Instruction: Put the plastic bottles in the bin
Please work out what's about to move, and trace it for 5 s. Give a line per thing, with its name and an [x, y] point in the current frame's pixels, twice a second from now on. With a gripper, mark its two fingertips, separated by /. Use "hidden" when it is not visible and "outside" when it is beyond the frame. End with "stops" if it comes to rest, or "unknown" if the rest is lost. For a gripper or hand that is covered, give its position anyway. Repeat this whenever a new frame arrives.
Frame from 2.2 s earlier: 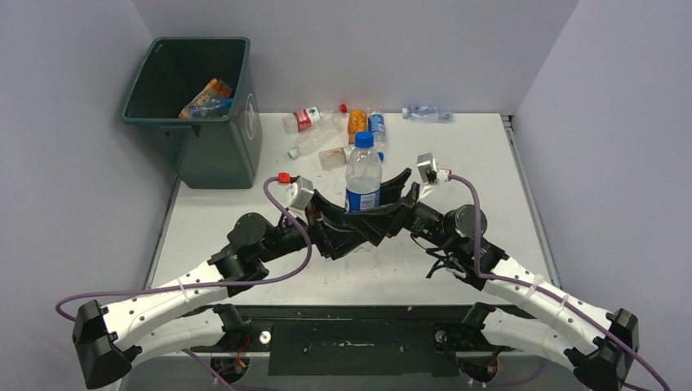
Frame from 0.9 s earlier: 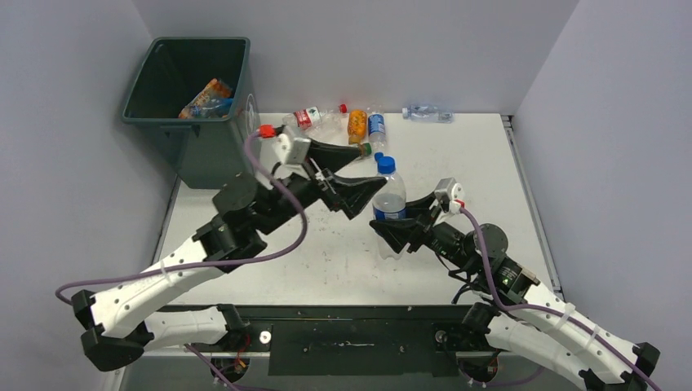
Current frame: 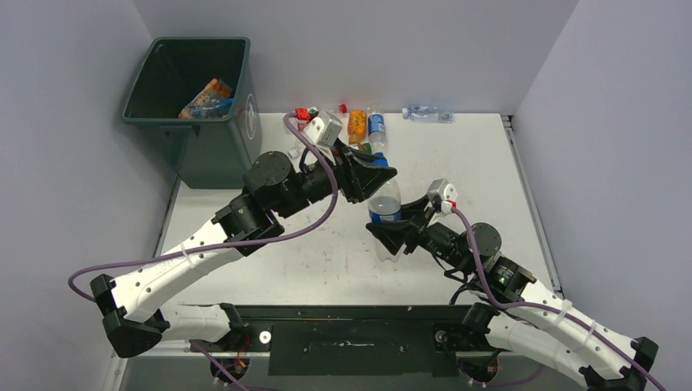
clear water bottle with blue label and blue cap: [385, 208] [325, 165] [226, 83] [206, 57] hidden [204, 102] stops
robot's left gripper: [388, 162]/[395, 169] [320, 115]/[330, 119] [174, 37]/[189, 34] [138, 25]/[180, 6] [208, 39]/[254, 32] [291, 162]/[325, 163] [308, 188]/[332, 181] [310, 196]/[333, 187] [309, 193]/[329, 185] [308, 192]/[328, 186] [275, 195]/[304, 191]
robot's right gripper: [368, 223]/[377, 210] [375, 231]/[394, 205] [376, 241]/[396, 221] [371, 251]/[389, 232] [368, 244]/[389, 231] [392, 192]/[420, 196] [392, 164]/[416, 176] [370, 151]/[392, 161] [373, 145]/[387, 151] [376, 152]/[386, 157] [379, 161]/[386, 163]

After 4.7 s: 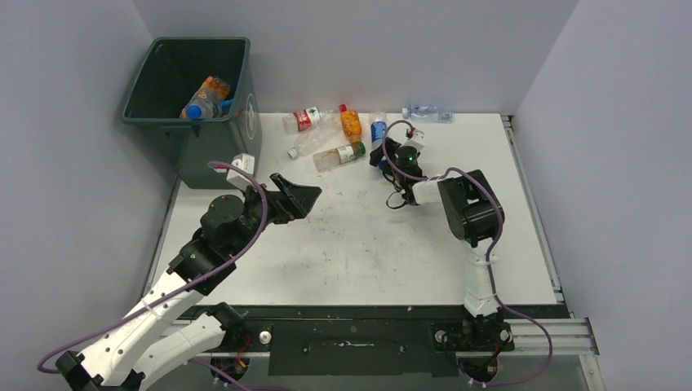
Pepsi bottle with blue cap: [379, 139] [383, 144] [367, 148] [358, 177] [351, 199] [353, 204] [365, 214] [371, 217] [376, 217] stops
robot's left gripper: [294, 192]/[319, 188] [263, 195]/[295, 191] [286, 168]/[320, 186] [331, 170]/[347, 205] [349, 188]/[352, 211] [346, 189]/[351, 202] [371, 217]/[376, 231] [377, 219]/[378, 232] [376, 217]/[378, 231] [376, 209]/[380, 244] [340, 153]/[355, 197]
robot's right gripper: [373, 154]/[392, 161] [383, 168]/[391, 171] [381, 186]/[389, 186] [384, 223]/[392, 220] [383, 227]/[390, 223] [381, 218]/[400, 199] [386, 214]/[399, 191] [361, 229]/[369, 198] [355, 225]/[365, 196] [361, 214]/[367, 199] [369, 220]/[378, 205]

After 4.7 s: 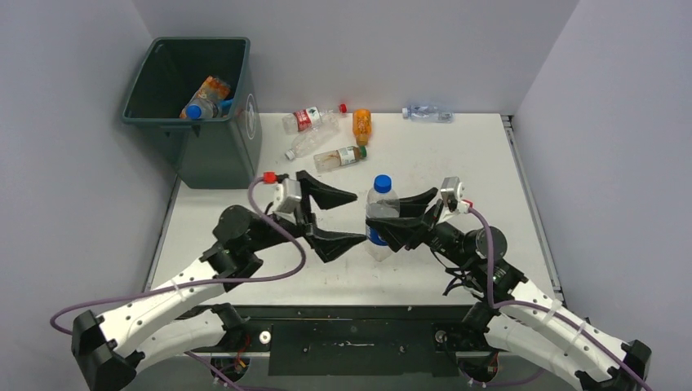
clear water bottle with blue label and blue cap: [204, 102] [204, 102] [204, 102] hidden hidden [204, 102] [204, 102] [207, 101] [217, 96] [227, 88] [230, 92]
Pepsi bottle with blue cap: [382, 217] [380, 221] [377, 225] [323, 167] [269, 109] [216, 79] [188, 96] [187, 94] [206, 87] [196, 111] hidden
robot's left gripper: [357, 196]/[366, 234] [363, 158]/[376, 190] [378, 182]/[383, 192] [381, 186]/[385, 194] [277, 93]/[288, 97] [181, 29]/[197, 27] [158, 65]/[172, 60] [172, 51]/[185, 48] [189, 44]/[201, 41] [188, 31]/[225, 23] [194, 20]/[240, 19]
robot's right gripper: [368, 217]/[376, 202] [365, 222]/[375, 208] [363, 224]/[372, 209] [361, 225]/[371, 210] [377, 230]/[394, 200] [379, 234]/[398, 207] [374, 236]/[393, 211] [369, 235]/[389, 212] [363, 242]/[383, 221] [361, 245]/[379, 226] [378, 210]/[404, 204]

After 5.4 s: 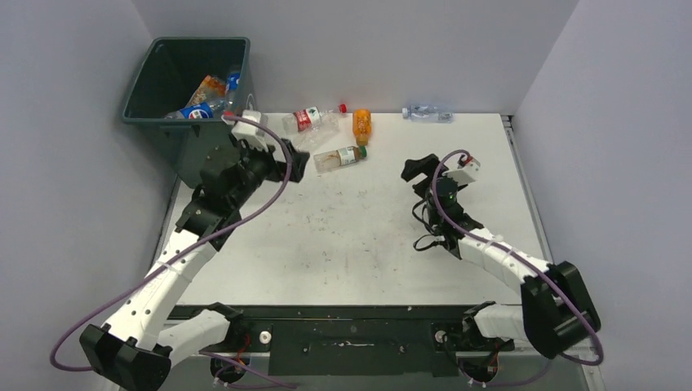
pale blue clear bottle with white cap: [428, 112] [428, 112] [428, 112] [427, 115] [427, 121] [419, 125] [412, 129] [413, 131] [404, 144] [386, 165] [371, 183]
robot's left gripper: [275, 145]/[308, 152] [279, 182]/[308, 187] [281, 182]/[310, 187] [281, 184]/[310, 188] [280, 185]/[309, 189] [280, 185]/[309, 189] [283, 185]/[312, 191] [285, 186]/[314, 193] [282, 183]/[312, 190] [310, 191]/[331, 198] [353, 216]/[371, 235]
robot's right gripper: [409, 161]/[431, 178] [438, 130]/[449, 150] [434, 113]/[439, 133] [441, 100]/[443, 121] [440, 96]/[440, 114] [427, 102]/[432, 122] [405, 115]/[420, 132] [406, 130]/[420, 138] [409, 155]/[417, 161] [384, 174]/[389, 174] [367, 196]/[372, 192]

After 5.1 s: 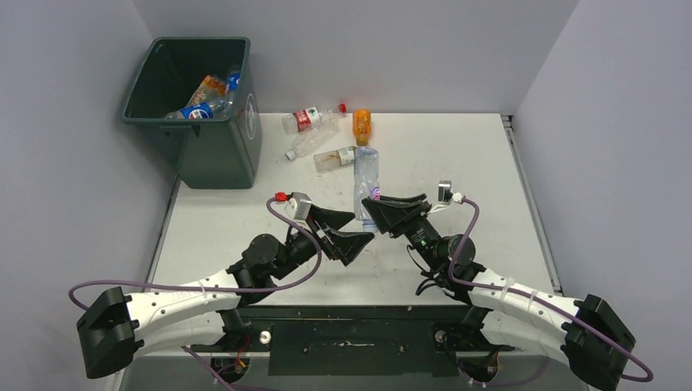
pale blue clear bottle with white cap: [367, 187] [364, 189] [369, 188] [353, 183] [352, 219] [359, 244] [369, 234] [380, 225] [389, 217] stops
robot's left gripper: [355, 214]/[373, 233] [360, 216]/[374, 229] [366, 219]/[371, 224] [322, 189]/[331, 198] [320, 217]/[317, 225] [336, 221]/[332, 226] [338, 219]/[332, 227] [313, 188]/[339, 228] [352, 179]/[371, 204] [374, 187]/[384, 206] [385, 192]/[391, 201]
robot's right gripper: [365, 198]/[370, 194] [361, 200]/[367, 196] [355, 206]/[371, 196] [401, 177]/[430, 160] [362, 229]/[385, 199] [358, 263]/[372, 232] [359, 257]/[365, 244] [378, 236]/[386, 223] [375, 229]/[384, 217] [371, 230]/[379, 217] [370, 231]/[378, 218]

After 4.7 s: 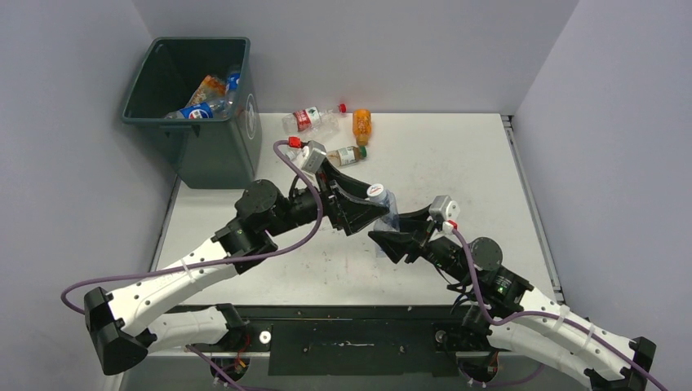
pale blue clear bottle with white cap: [385, 217] [387, 215] [330, 162] [221, 119] [164, 68] [199, 58] [208, 79] [203, 94] [201, 99] stops
robot's left gripper: [378, 189]/[388, 206] [386, 191]/[392, 201] [332, 142]/[344, 152] [198, 95]/[220, 93] [131, 43]/[152, 31] [176, 34]/[191, 25] [173, 19]/outside [218, 45]/[255, 33] [263, 178]/[296, 183] [257, 187]/[289, 192] [260, 187]/[291, 192]
robot's right gripper: [370, 230]/[379, 217] [369, 233]/[380, 216] [380, 237]/[399, 207] [387, 235]/[408, 216] [393, 228]/[416, 218] [389, 231]/[415, 222] [383, 232]/[411, 223] [373, 213]/[402, 212] [371, 159]/[396, 168] [355, 140]/[380, 142] [354, 134]/[378, 135]

